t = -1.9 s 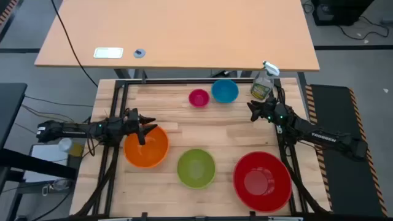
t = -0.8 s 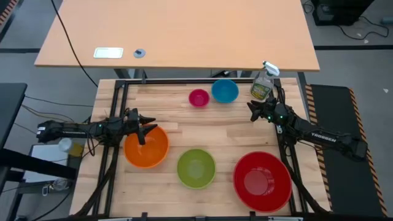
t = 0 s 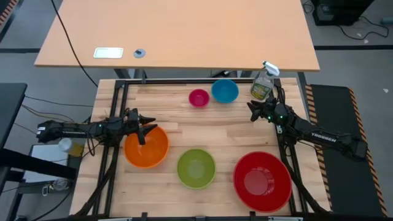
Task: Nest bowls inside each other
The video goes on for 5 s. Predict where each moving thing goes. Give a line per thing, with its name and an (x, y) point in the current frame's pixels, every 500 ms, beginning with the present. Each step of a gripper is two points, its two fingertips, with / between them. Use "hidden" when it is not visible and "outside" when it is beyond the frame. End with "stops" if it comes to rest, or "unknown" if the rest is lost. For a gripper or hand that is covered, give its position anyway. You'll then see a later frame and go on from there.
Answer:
robot's left gripper: (156, 120)/(157, 125) (156, 118)/(157, 122) (152, 109)/(153, 112) (150, 106)/(149, 108) (148, 104)/(146, 104) (156, 99)/(158, 101) (150, 105)/(155, 109) (150, 108)/(155, 112) (148, 108)/(151, 114) (145, 109)/(148, 115) (152, 115)/(155, 120)
robot's right gripper: (248, 103)/(251, 101) (248, 103)/(251, 101) (248, 103)/(251, 101) (248, 103)/(251, 101) (254, 91)/(255, 89) (229, 99)/(231, 96) (200, 109)/(202, 104) (179, 121)/(180, 116) (174, 119)/(176, 114) (169, 119)/(172, 115) (171, 124)/(175, 119)

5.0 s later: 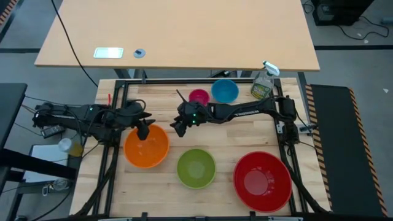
orange bowl: (146, 146) (146, 146) (146, 146) (149, 144) (154, 143) (161, 143) (169, 143) (182, 146) (203, 154) (225, 163) (245, 167)
robot's left gripper: (152, 115)/(155, 120) (151, 114)/(155, 119) (151, 115)/(154, 120) (149, 115)/(153, 120) (149, 115)/(153, 120) (148, 114)/(151, 120) (149, 110)/(152, 115) (149, 106)/(152, 111) (149, 103)/(152, 109) (158, 108)/(162, 113) (161, 107)/(164, 112)
robot's right gripper: (171, 124)/(175, 119) (166, 131)/(171, 122) (160, 135)/(164, 126) (163, 135)/(167, 128) (167, 129)/(167, 128) (165, 126)/(166, 125) (165, 120)/(165, 120) (179, 121)/(179, 120) (194, 136)/(194, 135) (212, 141)/(211, 140) (236, 142)/(236, 141)

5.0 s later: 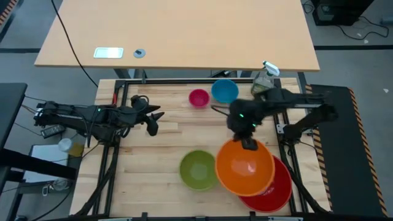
orange bowl: (245, 167) (262, 177) (265, 181) (260, 184) stops
green bowl: (199, 170) (199, 170) (199, 170) (199, 170) (199, 170) (199, 170) (199, 170) (199, 170) (199, 170) (200, 168) (204, 157)
robot's left gripper: (161, 107)/(164, 112) (160, 99)/(165, 103) (169, 99)/(174, 102) (172, 102)/(176, 106) (179, 118)/(182, 122) (184, 139)/(187, 143) (182, 137)/(187, 141) (187, 147)/(190, 153) (187, 149)/(190, 154) (186, 153)/(188, 156) (193, 149)/(194, 150)
robot's right gripper: (236, 142)/(236, 141) (254, 153)/(254, 152) (255, 159)/(254, 158) (256, 165)/(254, 159) (254, 157)/(253, 150) (244, 152)/(243, 145) (236, 139)/(237, 132) (235, 136)/(235, 129) (235, 137)/(236, 130) (235, 136)/(236, 129) (239, 136)/(240, 130)

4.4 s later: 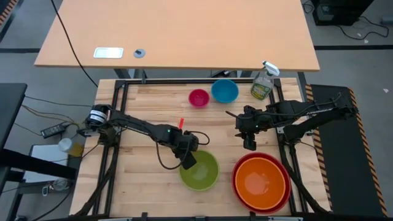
green bowl: (199, 170) (203, 159) (208, 148) (212, 136) (209, 134) (208, 134) (209, 135) (209, 136) (206, 141) (207, 141) (214, 140)
robot's left gripper: (186, 153)/(189, 157) (190, 151)/(190, 151) (207, 132)/(207, 133) (200, 122)/(201, 123) (197, 120)/(198, 121) (199, 120)/(199, 121) (199, 120)/(200, 121) (200, 120)/(202, 122) (197, 125)/(198, 125) (196, 125)/(197, 126) (204, 125)/(205, 126)
robot's right gripper: (236, 136)/(236, 129) (237, 137)/(237, 130) (247, 121)/(248, 115) (230, 123)/(233, 118) (220, 125)/(223, 120) (223, 122)/(223, 121) (224, 119)/(224, 119) (226, 121)/(226, 120) (222, 125)/(225, 121) (218, 131)/(222, 126) (222, 129)/(224, 126)

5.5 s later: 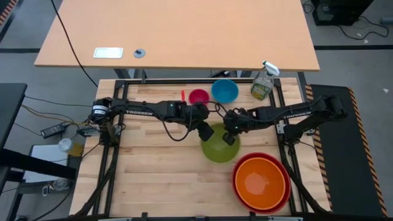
orange bowl: (260, 183) (265, 187) stops
green bowl: (220, 143) (239, 149) (261, 170) (264, 183) (265, 181) (265, 181) (264, 183) (264, 186) (264, 189) stops
robot's left gripper: (205, 122)/(209, 127) (210, 124)/(213, 132) (208, 116)/(212, 125) (205, 114)/(210, 123) (199, 112)/(204, 120) (193, 111)/(198, 119) (195, 107)/(199, 116) (190, 103)/(195, 106) (183, 93)/(189, 94) (189, 100)/(194, 101) (192, 102)/(193, 102)
robot's right gripper: (226, 129)/(226, 129) (242, 134)/(242, 133) (255, 153)/(255, 152) (258, 167)/(257, 165) (265, 171)/(264, 163) (265, 162)/(263, 154) (263, 158)/(263, 150) (257, 143)/(259, 136) (249, 137)/(252, 129) (248, 136)/(251, 128) (247, 134)/(250, 127)

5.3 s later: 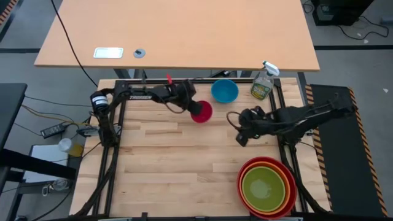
small pink bowl: (201, 112) (207, 115) (209, 112) (210, 110) (212, 116) (224, 117) (235, 117) (256, 159) (259, 170) (258, 158) (254, 148)
robot's left gripper: (197, 108)/(197, 108) (200, 108)/(201, 109) (202, 103)/(202, 104) (202, 103)/(203, 104) (199, 104)/(207, 111) (197, 103)/(203, 113) (197, 103)/(204, 114) (206, 108)/(212, 118) (211, 103)/(217, 114) (207, 94)/(214, 98) (206, 95)/(213, 94)
robot's right gripper: (235, 127)/(240, 121) (216, 112)/(221, 107) (215, 109)/(221, 103) (217, 106)/(218, 105) (217, 109)/(218, 108) (227, 108)/(228, 107) (240, 109)/(241, 108) (253, 151)/(253, 150) (256, 161)/(256, 160) (257, 148)/(257, 147) (254, 137)/(255, 136)

